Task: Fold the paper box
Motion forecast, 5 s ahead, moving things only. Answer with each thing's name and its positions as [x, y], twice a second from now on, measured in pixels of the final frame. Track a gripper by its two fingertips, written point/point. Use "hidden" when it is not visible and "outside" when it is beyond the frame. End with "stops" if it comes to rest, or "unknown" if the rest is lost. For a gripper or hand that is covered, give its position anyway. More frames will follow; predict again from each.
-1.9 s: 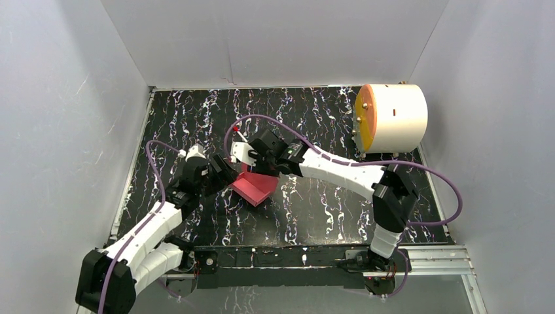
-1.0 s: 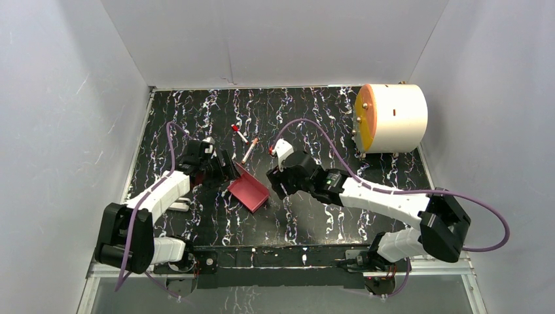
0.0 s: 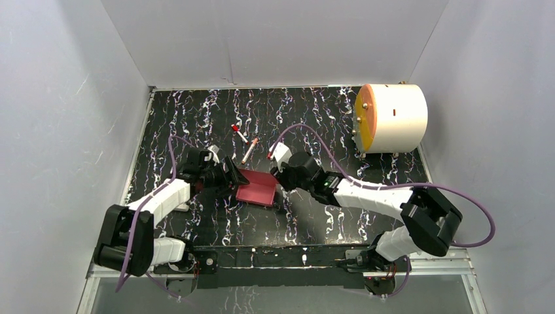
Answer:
robot's left gripper: [235, 191]/[248, 182] [220, 177]/[238, 173] [222, 172]/[239, 175] [230, 170]/[244, 177] [234, 170]/[245, 178] [235, 172]/[245, 179] [234, 173]/[241, 178] stops
robot's right gripper: [277, 178]/[283, 171] [277, 162]/[282, 154] [284, 159]/[290, 152] [280, 182]/[282, 166] [280, 182]/[281, 167] [281, 181]/[282, 167] [278, 179]/[278, 165] [279, 176]/[279, 163] [275, 182]/[275, 171] [278, 179]/[278, 173] [279, 176]/[279, 176]

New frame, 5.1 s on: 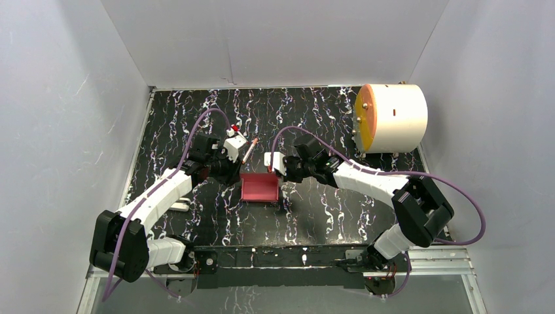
pink paper box: [259, 187] [263, 186] [264, 185] [263, 181] [262, 178] [263, 175] [268, 171] [269, 172] [268, 175] [266, 182] [265, 183]
robot's left gripper: [235, 175]/[240, 179] [238, 171]/[243, 178] [243, 171]/[246, 176] [242, 173]/[243, 175] [244, 169]/[245, 170] [247, 164]/[248, 164] [251, 167]/[252, 167] [252, 166]/[254, 166] [253, 168]/[254, 168] [249, 176]/[251, 176] [248, 181]/[250, 181]
robot's right gripper: [279, 176]/[279, 176] [281, 173]/[281, 173] [281, 173]/[281, 173] [281, 172]/[281, 172] [281, 169]/[281, 169] [282, 165]/[282, 165] [282, 156]/[282, 156] [284, 158]/[284, 158] [285, 165]/[285, 165] [282, 174]/[282, 174] [282, 180]/[282, 180]

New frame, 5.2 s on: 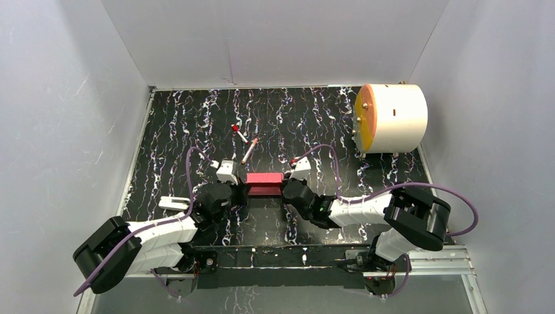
robot's left gripper: [248, 184]/[249, 184] [244, 187]/[246, 187] [244, 187]/[248, 188] [239, 189]/[248, 190] [236, 190]/[246, 189] [239, 193]/[248, 192] [243, 188]/[250, 187] [246, 185]/[252, 185] [249, 184]/[254, 184] [249, 185]/[254, 185] [242, 182]/[250, 180]
robot's right gripper: [282, 184]/[282, 184] [281, 189]/[294, 186] [277, 177]/[296, 171] [266, 178]/[279, 171] [269, 190]/[276, 185] [269, 193]/[276, 188] [267, 193]/[275, 187] [267, 197]/[276, 184] [266, 193]/[272, 181] stops

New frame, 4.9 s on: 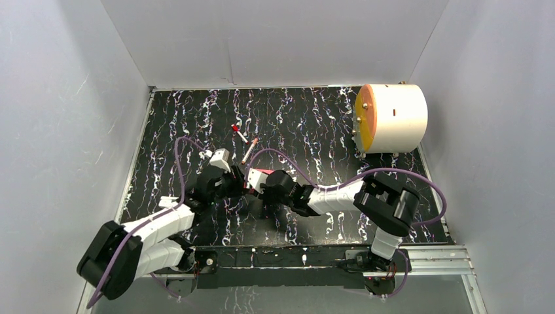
robot's right gripper: [265, 190]/[268, 183] [263, 191]/[267, 183] [261, 180]/[269, 168] [266, 173]/[275, 163] [264, 182]/[274, 170] [266, 184]/[277, 172] [270, 180]/[282, 171] [272, 188]/[283, 180] [270, 192]/[283, 176] [269, 210]/[277, 190] [269, 201]/[273, 190]

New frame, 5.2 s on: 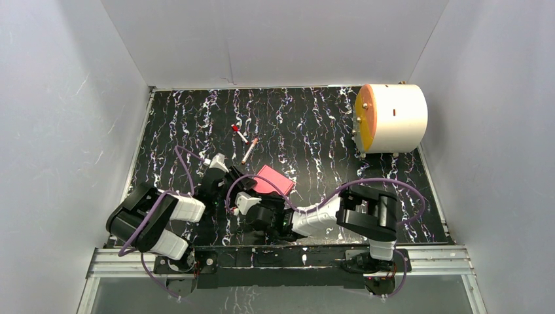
robot's left gripper: [251, 185]/[256, 182] [241, 183]/[249, 176] [227, 181]/[236, 172] [222, 176]/[232, 169] [229, 164]/[244, 165] [241, 165]/[252, 170] [244, 167]/[250, 171] [245, 170]/[249, 173] stops
robot's right gripper: [272, 198]/[274, 192] [275, 192]/[275, 192] [272, 188]/[272, 188] [276, 182]/[276, 182] [274, 179]/[274, 179] stops

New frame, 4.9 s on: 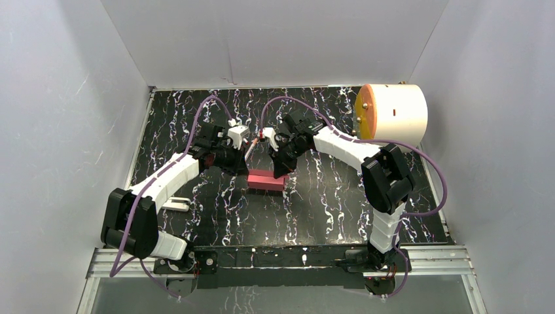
pink paper box: [266, 180] [266, 179] [267, 178] [267, 179] [267, 179] [267, 178] [267, 176] [267, 173] [266, 170] [265, 168] [265, 166]
robot's left gripper: [248, 173]/[249, 173] [246, 170]/[247, 170] [247, 172]/[248, 173] [247, 173]/[248, 173] [249, 174]/[250, 175] [248, 175]/[249, 175] [249, 174]/[250, 174] [250, 173]/[252, 173] [250, 172]/[251, 172] [249, 174]/[251, 174] [236, 159]/[250, 157]
robot's right gripper: [274, 177]/[274, 177] [272, 171]/[274, 167] [273, 168]/[282, 156] [279, 192]/[289, 175] [274, 180]/[282, 169] [271, 175]/[277, 167] [269, 173]/[276, 167] [267, 173]/[273, 169] [266, 174]/[274, 168] [280, 159]/[293, 147] [285, 166]/[296, 158]

